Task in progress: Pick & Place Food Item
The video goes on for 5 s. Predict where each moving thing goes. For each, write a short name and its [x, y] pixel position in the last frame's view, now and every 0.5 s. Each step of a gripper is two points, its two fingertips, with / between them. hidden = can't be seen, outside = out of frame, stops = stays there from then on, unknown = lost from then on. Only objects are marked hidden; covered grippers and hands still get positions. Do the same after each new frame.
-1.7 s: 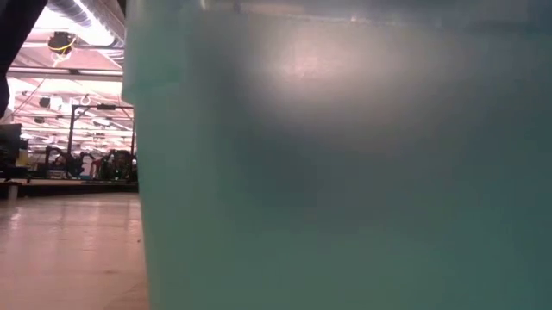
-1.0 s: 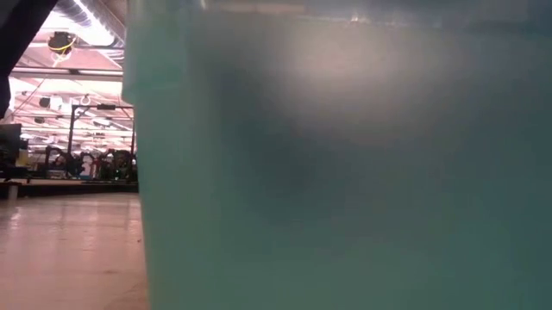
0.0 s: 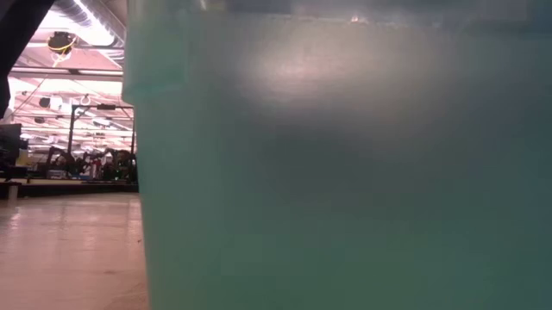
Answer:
left gripper: [302, 185]/[341, 181] [336, 180]/[372, 175] [361, 175]/[396, 170] [368, 175]/[403, 171] [358, 181]/[392, 177] [303, 182]/[337, 177] [265, 165]/[299, 161] [247, 164]/[281, 159] [256, 185]/[291, 181] [267, 197]/[301, 193] [286, 195]/[320, 191]

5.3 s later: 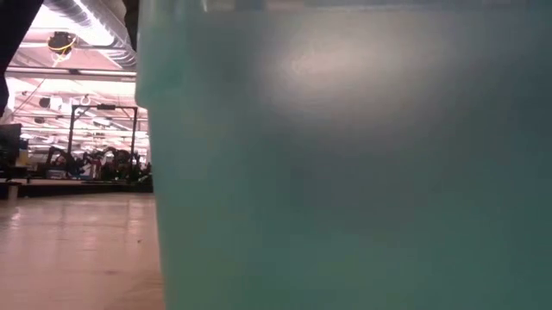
teal plastic bin: [362, 161] [362, 161] [362, 161] [362, 161] [362, 161] [362, 161] [362, 161] [362, 161] [362, 161] [362, 161] [419, 162]
left gripper: [298, 194]/[332, 189] [310, 189]/[345, 185] [345, 177]/[379, 172] [367, 171]/[401, 166] [383, 166]/[417, 162] [390, 164]/[425, 160] [395, 164]/[433, 163] [397, 164]/[436, 164] [393, 174]/[436, 174] [396, 197]/[442, 197] [442, 206]/[486, 206]

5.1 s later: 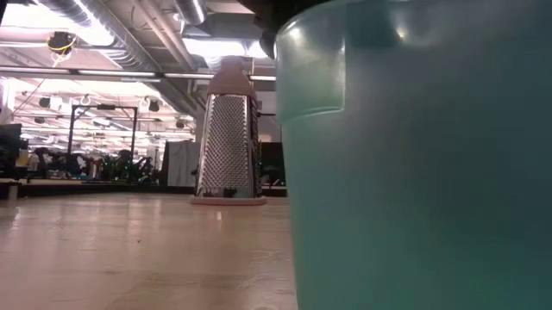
teal plastic bin: [433, 162] [438, 162] [435, 162] [432, 162] [428, 162] [405, 165] [335, 172] [330, 172] stops
left gripper: [453, 207]/[496, 207] [466, 207]/[509, 207] [435, 205]/[475, 204] [404, 204]/[441, 201] [374, 202]/[409, 197] [337, 197]/[373, 193] [276, 194]/[315, 189] [300, 194]/[339, 189] [341, 189]/[379, 184] [398, 164]/[433, 159] [423, 146]/[457, 142]

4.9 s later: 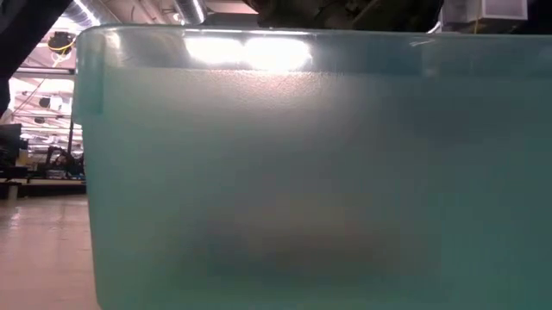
teal plastic bin: [330, 172] [305, 169] [269, 168] [233, 168] [250, 108] [217, 174] stops
left gripper: [423, 146]/[457, 142] [388, 150]/[412, 146] [328, 155]/[347, 150] [263, 159]/[280, 155] [272, 116]/[289, 112] outside [233, 30]/[272, 24] [215, 71]/[251, 66] [207, 116]/[241, 112] [213, 144]/[248, 139] [216, 165]/[250, 161]
right gripper: outside outside outside outside outside outside [323, 28]/[335, 40] [331, 47]/[342, 57] [342, 65]/[354, 72] [352, 74]/[365, 78] [355, 101]/[375, 104]

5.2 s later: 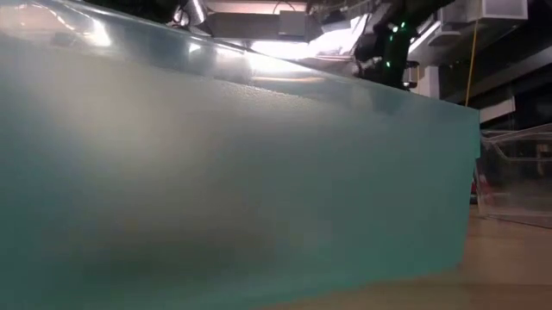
right gripper: [354, 116]/[379, 121] [354, 138]/[388, 142] [358, 152]/[395, 155] [362, 165]/[401, 167] [368, 178]/[407, 179] [372, 191]/[410, 193] [377, 202]/[405, 203] [381, 204]/[402, 205] [371, 177]/[392, 178] [392, 94]/[412, 99] [414, 12]/[431, 19]

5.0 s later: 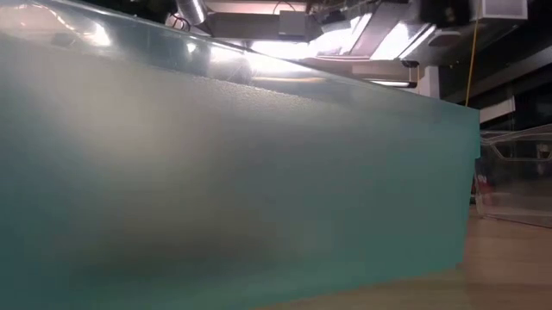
small whitish food item: [420, 12] [477, 78] [513, 130] [520, 161] [526, 192] [530, 210] stops
right gripper: [414, 12]/[431, 19] [472, 76]/[491, 84] [496, 106]/[522, 115] [469, 88]/[512, 97] [442, 70]/[501, 80] [407, 75]/[470, 84] [360, 117]/[408, 122] [332, 154]/[371, 156] [336, 176]/[374, 178] [340, 187]/[377, 189] [337, 198]/[372, 200]

